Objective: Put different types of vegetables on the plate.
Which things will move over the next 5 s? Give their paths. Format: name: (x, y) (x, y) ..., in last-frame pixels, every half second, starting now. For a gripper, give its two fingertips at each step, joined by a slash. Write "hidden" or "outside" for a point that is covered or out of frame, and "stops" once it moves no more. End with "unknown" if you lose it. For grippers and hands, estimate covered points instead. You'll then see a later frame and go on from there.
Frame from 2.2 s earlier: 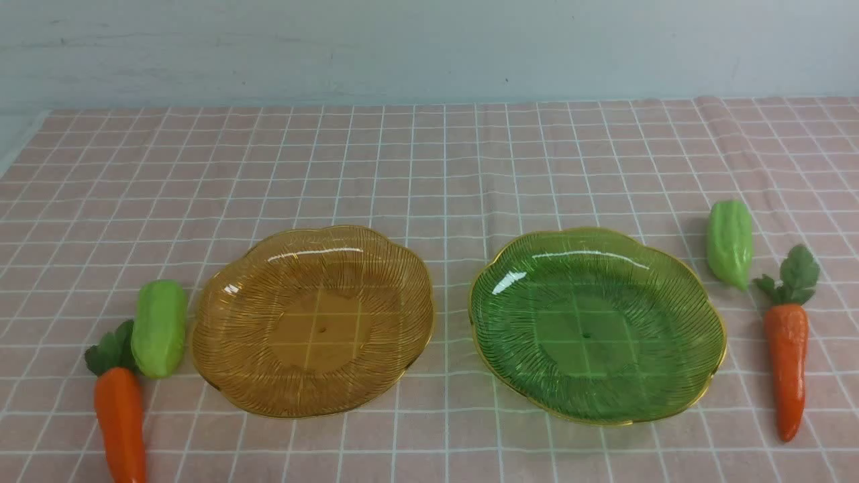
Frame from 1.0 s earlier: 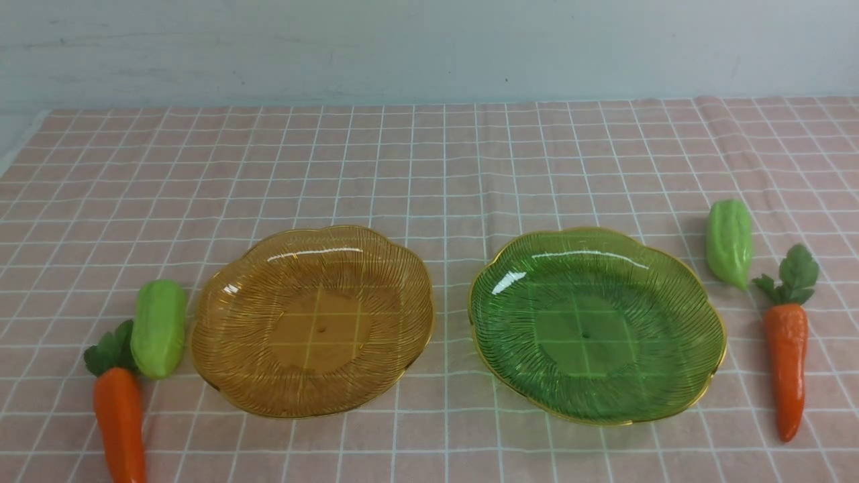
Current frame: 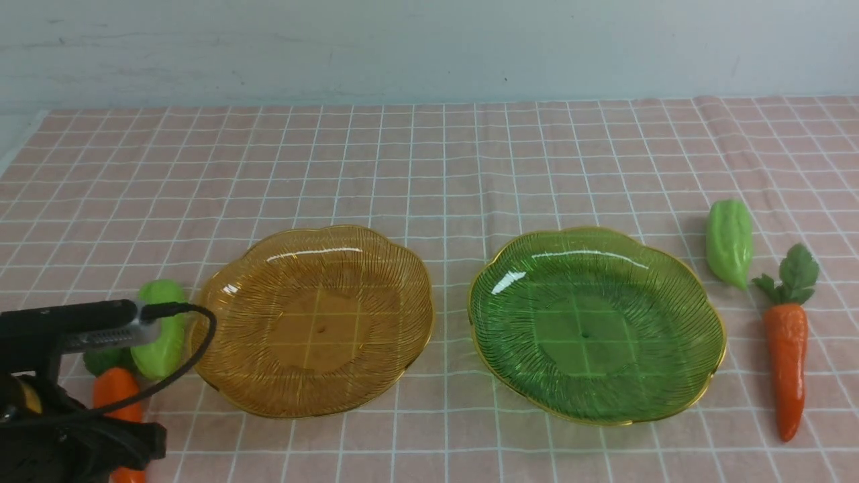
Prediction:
orange carrot with leaves: (119, 407) (119, 407) (119, 407) (99, 406) (149, 317) (257, 257) (309, 291) (314, 315) stops
orange carrot with leaves: (788, 339) (788, 339) (788, 339) (788, 339) (788, 339) (788, 339) (801, 298) (611, 225) (409, 244) (371, 294) (368, 302)
robot's left gripper: (102, 479)/(102, 479) (115, 445)/(116, 444) (97, 454)/(166, 438) (122, 476)/(145, 469) (81, 400)/(107, 395) (277, 300)/(296, 302) (280, 292)/(327, 297) (102, 237)/(103, 237) (105, 284)/(150, 277) (128, 326)/(185, 317) (153, 241)/(185, 237)
robot's right gripper: outside outside outside outside outside (786, 319)/(848, 328) (784, 301)/(822, 307) (418, 233)/(447, 237) (347, 270)/(401, 278) (531, 111)/(589, 95) (767, 165)/(824, 168)

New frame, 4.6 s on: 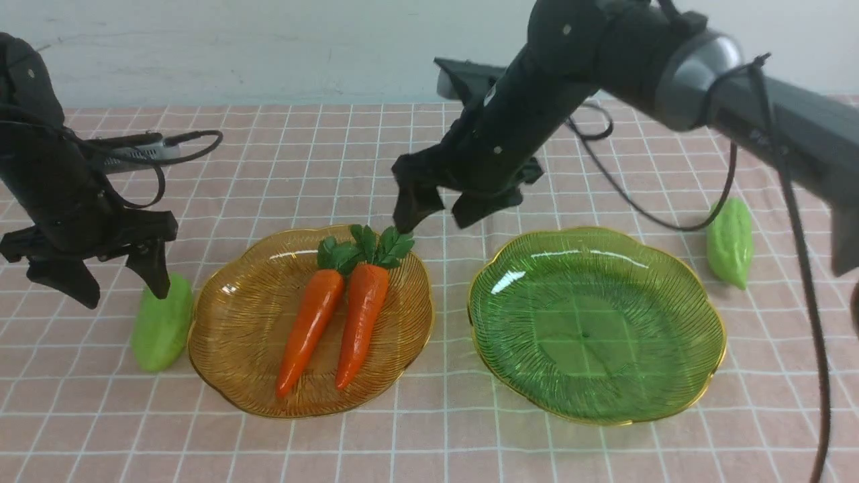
green gourd: (162, 322) (157, 323) (154, 236) (532, 271) (542, 326) (543, 313) (545, 300) stops
green gourd: (730, 243) (730, 243) (730, 243) (730, 243) (738, 213) (679, 272) (620, 330) (611, 345) stops
robot's left gripper: (133, 329)/(184, 321) (197, 205)/(229, 202) (530, 252)/(562, 259) (551, 297)/(592, 307) (521, 175)/(544, 181) (318, 9)/(318, 9) outside outside outside outside outside
robot's right gripper: (576, 93)/(635, 79) (777, 185)/(834, 189) (724, 238)/(772, 246) (710, 252)/(749, 258) (714, 201)/(758, 209) (624, 319)/(686, 318) outside outside outside outside outside

